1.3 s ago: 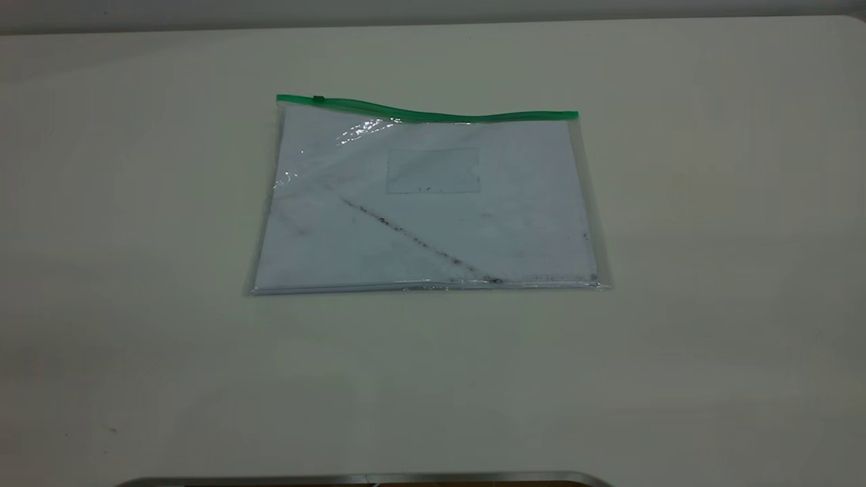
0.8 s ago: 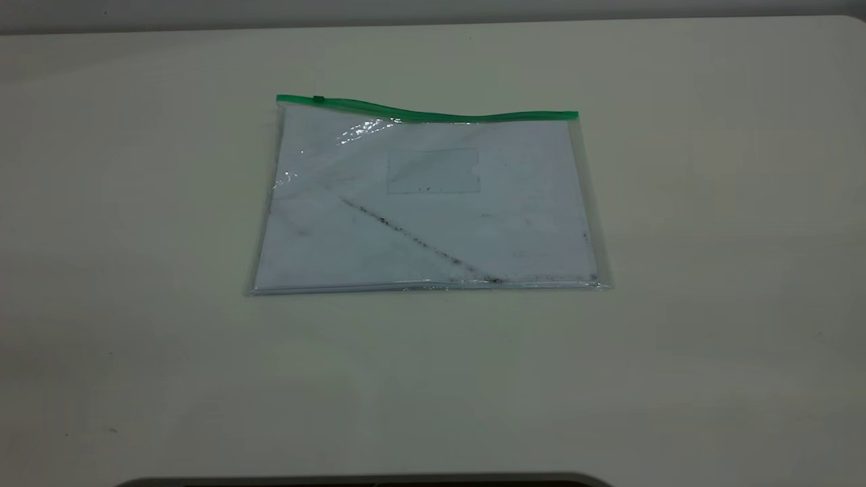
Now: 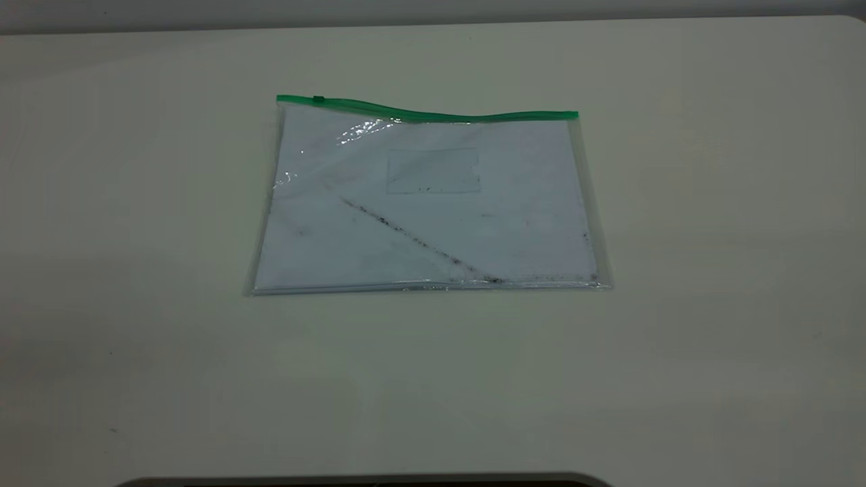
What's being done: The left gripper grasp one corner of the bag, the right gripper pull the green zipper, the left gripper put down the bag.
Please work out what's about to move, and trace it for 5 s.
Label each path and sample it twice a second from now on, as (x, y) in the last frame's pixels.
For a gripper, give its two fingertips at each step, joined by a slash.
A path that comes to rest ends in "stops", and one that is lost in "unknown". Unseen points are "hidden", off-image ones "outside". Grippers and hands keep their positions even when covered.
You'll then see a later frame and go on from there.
clear document bag with green zipper: (429, 200) (429, 200) (429, 200) (429, 200) (429, 200) (429, 200) (429, 200) (429, 200) (425, 197) (413, 189) (399, 183)
robot's left gripper: outside outside outside outside (79, 47)/(125, 38) (206, 114)/(242, 103) (268, 132)/(300, 122) (299, 133)/(329, 120) (305, 148)/(309, 148) (310, 83)/(312, 84) (315, 68)/(315, 72)
robot's right gripper: outside outside outside outside outside outside outside outside outside outside (372, 5)/outside

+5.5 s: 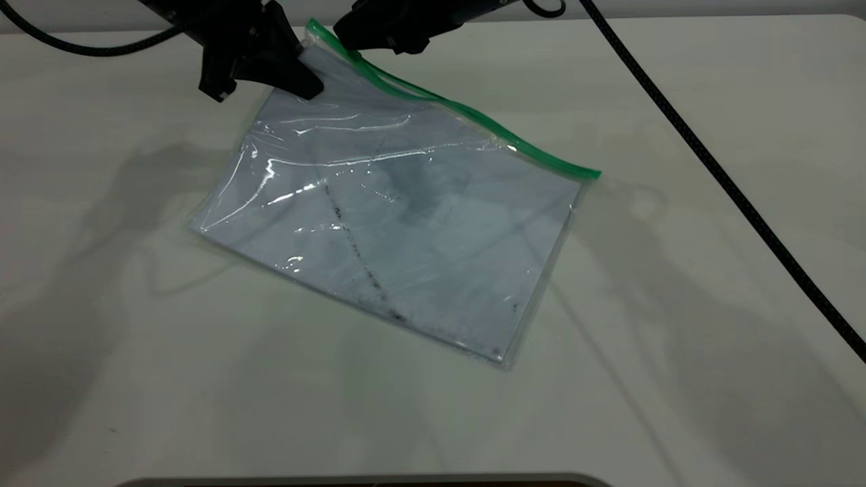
clear document bag with green zipper: (396, 202) (398, 211) (398, 211) (398, 211) (398, 211) (377, 197) (356, 182) (336, 165) (316, 139) (307, 126) (339, 167)
robot's left gripper: (321, 84)/(320, 88) (329, 91)/(328, 95) (330, 83)/(329, 88) (330, 83)/(329, 88) (330, 83)/(329, 88) (322, 55)/(321, 60) (313, 35)/(313, 39) (314, 17)/(314, 21) outside outside outside
robot's right gripper: (339, 32)/(355, 12) (341, 44)/(357, 24) (352, 73)/(369, 54) (351, 64)/(360, 54) (353, 60)/(355, 58) (360, 50)/(362, 48) (363, 52)/(365, 50) (374, 57)/(376, 55) (424, 97)/(426, 96) (480, 139)/(481, 138) (502, 140)/(508, 136)

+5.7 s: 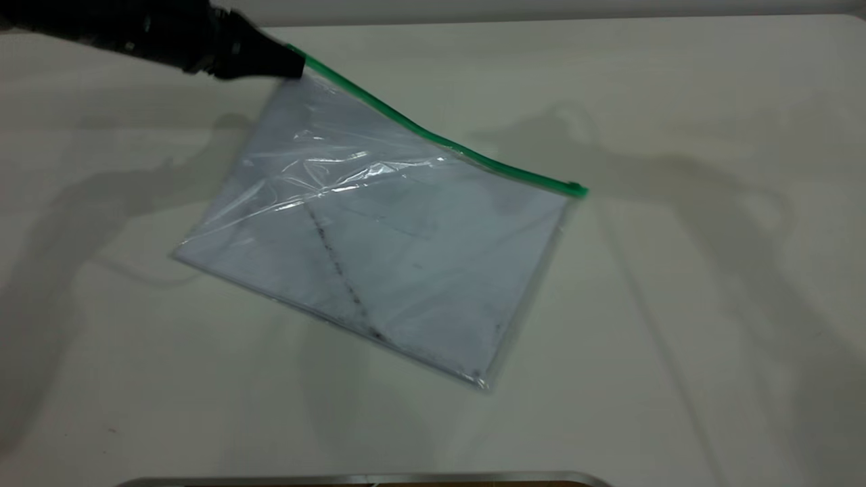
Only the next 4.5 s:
robot's left gripper: (293, 64)/(303, 68) outside outside outside outside outside outside outside outside outside

